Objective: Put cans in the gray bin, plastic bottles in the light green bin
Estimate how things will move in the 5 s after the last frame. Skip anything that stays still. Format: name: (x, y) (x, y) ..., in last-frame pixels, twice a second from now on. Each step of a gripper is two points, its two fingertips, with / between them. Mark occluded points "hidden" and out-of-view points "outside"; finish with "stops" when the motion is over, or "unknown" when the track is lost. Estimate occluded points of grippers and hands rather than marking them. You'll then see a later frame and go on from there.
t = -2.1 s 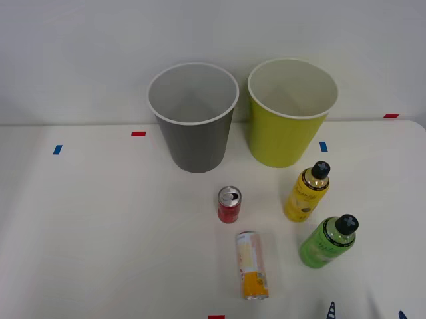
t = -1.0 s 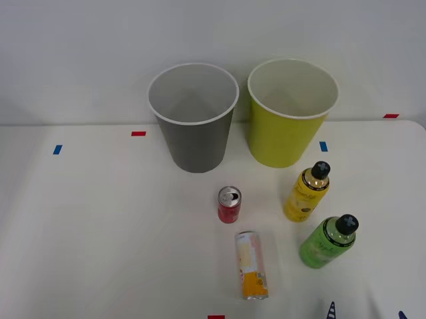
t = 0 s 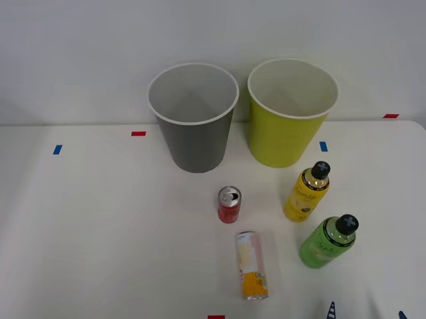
robot's right gripper: (336, 306)/(398, 315) (336, 306)/(398, 315) (336, 306)/(398, 315) (332, 311)/(394, 317) (340, 305)/(400, 306) (327, 291)/(380, 290) (313, 271)/(363, 267) (299, 246)/(347, 239) (297, 234)/(344, 226) (298, 230)/(344, 222) (299, 228)/(345, 221)

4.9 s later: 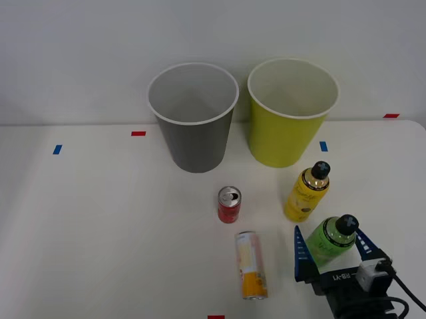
green plastic bottle: (328, 242) (328, 242) (328, 242) (328, 242) (328, 241) (336, 239) (359, 238) (356, 174) (348, 99) (329, 60) (316, 39)
robot's right gripper: (299, 229)/(345, 222) (295, 230)/(341, 223) (296, 227)/(341, 220) (298, 225)/(343, 219) (314, 221)/(326, 220) (326, 228)/(335, 227) (350, 222)/(359, 221) (344, 155)/(353, 156) (337, 77)/(345, 78) (318, 34)/(326, 34) (299, 26)/(306, 27)

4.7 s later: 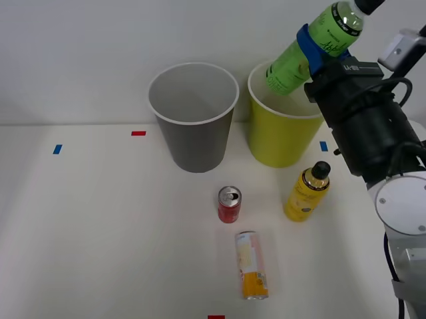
green plastic bottle: (319, 45) (313, 35) (305, 31) (299, 51) (296, 87) (294, 122) stops
robot's right gripper: (311, 25)/(319, 26) (296, 22)/(304, 21) (294, 19)/(302, 18) (285, 16)/(309, 12) (275, 21)/(321, 13) (293, 19)/(340, 15) (338, 46)/(388, 47) (361, 107)/(415, 107) (363, 167)/(415, 174) (356, 199)/(405, 212) (355, 220)/(412, 232)

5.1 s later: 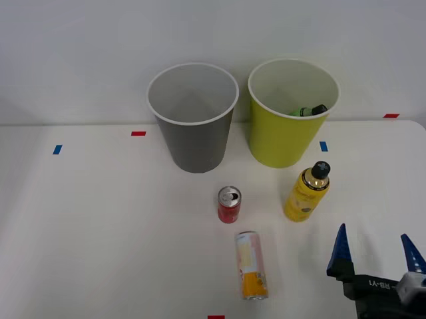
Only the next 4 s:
robot's right gripper: (346, 227)/(402, 237) (328, 258)/(384, 259) (313, 278)/(366, 269) (312, 284)/(367, 280) (323, 294)/(384, 294) (317, 296)/(378, 295) stops

